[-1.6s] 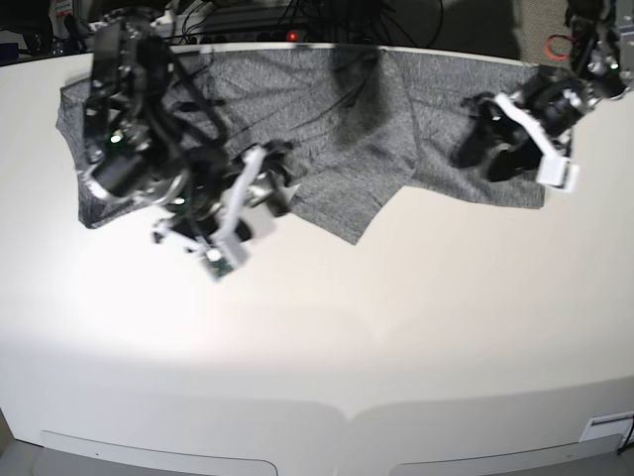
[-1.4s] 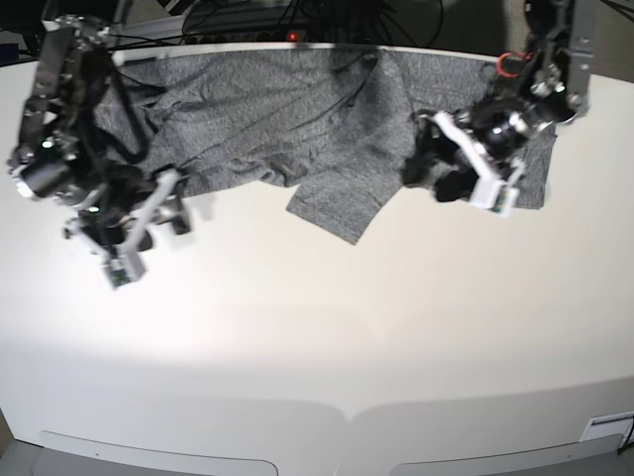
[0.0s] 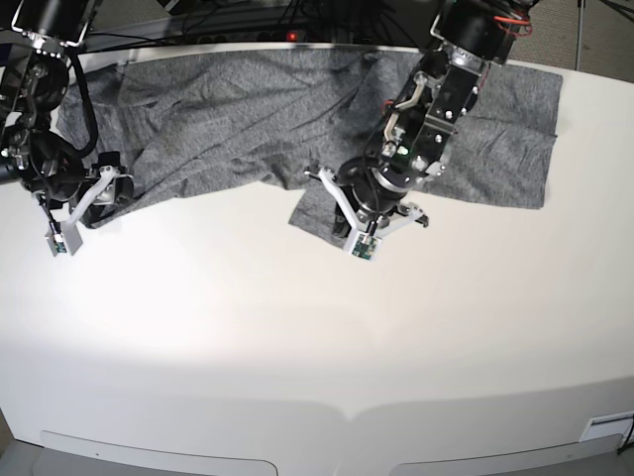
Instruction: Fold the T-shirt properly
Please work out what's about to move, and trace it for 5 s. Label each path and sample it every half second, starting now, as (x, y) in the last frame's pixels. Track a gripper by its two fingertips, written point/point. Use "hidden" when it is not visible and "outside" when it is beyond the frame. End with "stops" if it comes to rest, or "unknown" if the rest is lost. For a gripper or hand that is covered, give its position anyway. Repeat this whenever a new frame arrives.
robot's left gripper: (329, 213)/(328, 213) (336, 218)/(315, 206) (336, 220)/(312, 206) (323, 214)/(321, 213) (335, 159)/(333, 158) (436, 149)/(434, 149) (537, 177)/(536, 177) (562, 168)/(531, 165) (585, 173)/(558, 174) (564, 152)/(543, 149) (554, 141)/(537, 141)

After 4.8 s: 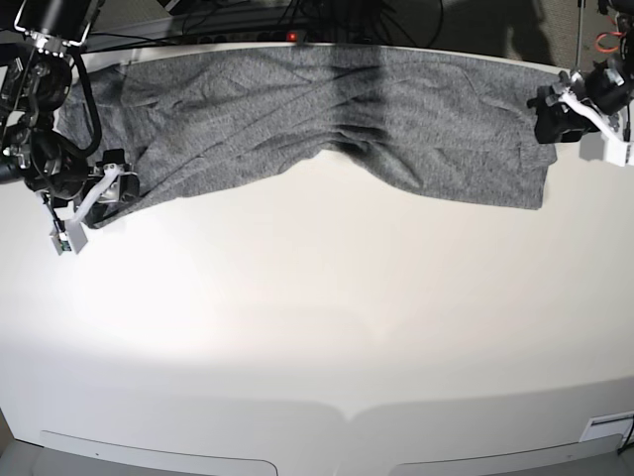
grey T-shirt: (305, 124) (319, 130) (333, 136) (353, 140) (359, 140) (335, 140) (322, 140) stops
robot's left gripper: (556, 140)/(538, 139) (529, 139)/(513, 137) (537, 151)/(534, 151) (607, 159)/(604, 159) (560, 172)/(556, 173) (383, 149)/(378, 147) (345, 178)/(340, 176) (342, 186)/(308, 171) (407, 229)/(374, 215) (413, 230)/(383, 216) (419, 214)/(396, 202)
robot's right gripper: (136, 205)/(109, 213) (136, 205)/(109, 213) (137, 205)/(110, 213) (152, 213)/(126, 222) stops

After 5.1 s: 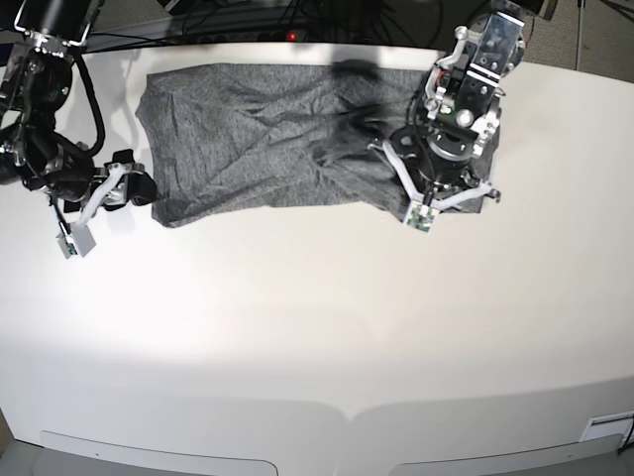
grey T-shirt: (320, 140) (316, 139) (312, 137) (310, 137) (311, 138) (311, 138) (333, 150) stops
robot's left gripper: (423, 214)/(408, 208) (417, 183)/(414, 182) (339, 92)/(337, 91) (340, 129)/(333, 125) (319, 143)/(295, 131) (434, 181)/(410, 173) (501, 214)/(478, 214) (508, 212)/(486, 214) (536, 216)/(515, 219) (508, 219)/(489, 216) (509, 216)/(490, 212)
robot's right gripper: (152, 209)/(126, 218) (152, 209)/(126, 218) (152, 209)/(126, 219) (152, 210)/(126, 219) (152, 210)/(126, 219) (152, 210)/(127, 219) (153, 205)/(127, 214) (160, 177)/(135, 187) (162, 160)/(140, 165) (211, 150)/(188, 157) (229, 145)/(227, 146)

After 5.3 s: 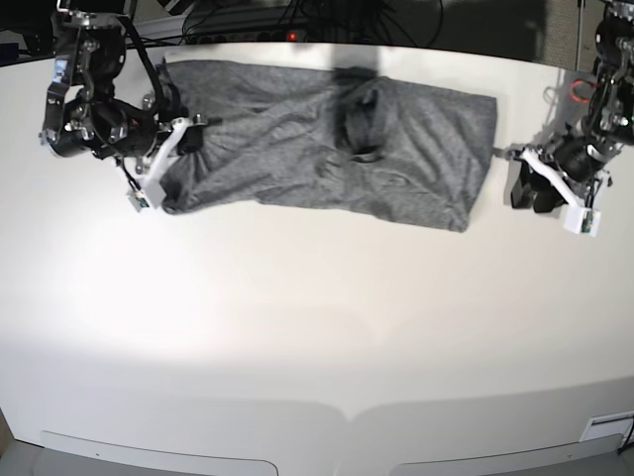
grey T-shirt: (329, 144) (333, 149) (348, 154) (371, 157) (376, 159) (378, 161) (379, 161) (379, 162) (379, 162) (379, 162) (392, 160)
robot's left gripper: (529, 207)/(510, 202) (483, 143)/(465, 136) (460, 140)/(440, 134) (460, 141)/(440, 134) (460, 142)/(440, 136) (460, 142)/(440, 136) (493, 168)/(473, 161) (425, 174)/(403, 160) (405, 181)/(383, 167) (407, 166)/(398, 160) (424, 183)/(423, 182)
robot's right gripper: (197, 155)/(196, 156) (232, 174)/(231, 175) (354, 186)/(352, 188) (443, 200)/(441, 202) (471, 221)/(469, 222) (527, 195)/(508, 224) (364, 284)/(338, 305) (169, 235)/(142, 246) (164, 214)/(138, 224) stops

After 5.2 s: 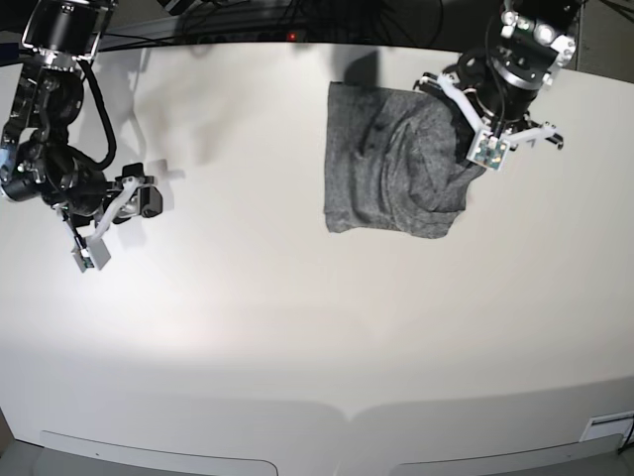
grey T-shirt: (400, 160) (451, 150) (450, 150) (449, 150) (449, 150) (449, 150) (449, 150) (450, 150) (458, 150) (473, 149) (473, 149)
robot's left gripper: (458, 164)/(457, 163) (520, 154)/(517, 153) (473, 154)/(456, 147) (496, 169)/(478, 162) (502, 159)/(502, 159) (531, 169)/(527, 168) (521, 177)/(493, 173) (512, 157)/(485, 154) (544, 169)/(543, 169) (575, 153)/(552, 151) (576, 171)/(567, 173)
robot's right gripper: (165, 219)/(139, 229) (165, 219)/(139, 229) (165, 219)/(139, 229) (165, 219)/(139, 229) (165, 218)/(139, 228) (165, 219)/(139, 228) (165, 219)/(139, 228) (165, 219)/(139, 228) (164, 218)/(138, 228) (165, 218)/(138, 228) (180, 236)/(173, 239)

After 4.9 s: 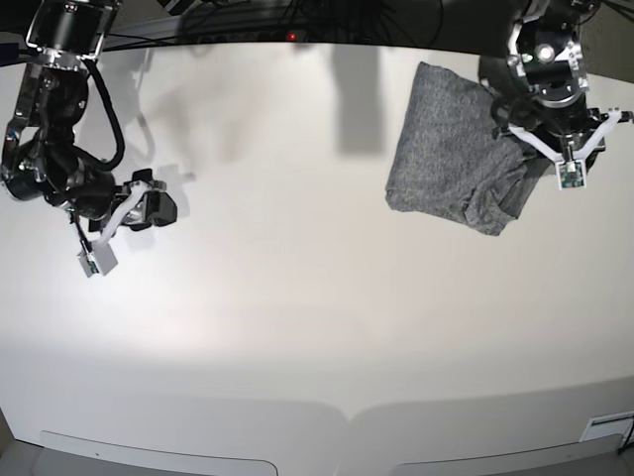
grey T-shirt: (473, 149) (473, 149) (424, 156) (375, 162) (346, 167) (347, 167) (380, 164) (386, 169) (388, 176) (388, 176) (378, 179)
robot's left gripper: (580, 175)/(567, 176) (571, 139)/(570, 140) (538, 152)/(538, 152) (430, 206)/(430, 206) (398, 221)/(398, 221) (366, 149)/(365, 148) (376, 100)/(376, 100) (397, 111)/(397, 111) (427, 152)/(427, 151) (400, 175)/(400, 175) (345, 126)/(345, 126)
robot's right gripper: (174, 230)/(155, 237) (263, 234)/(263, 234) (304, 234)/(303, 234) (305, 234)/(305, 235) (295, 198)/(295, 198) (290, 195)/(290, 195) (332, 256)/(332, 257) (345, 243)/(345, 243) (325, 199)/(325, 200) (325, 203)/(325, 203) (315, 233)/(314, 233)

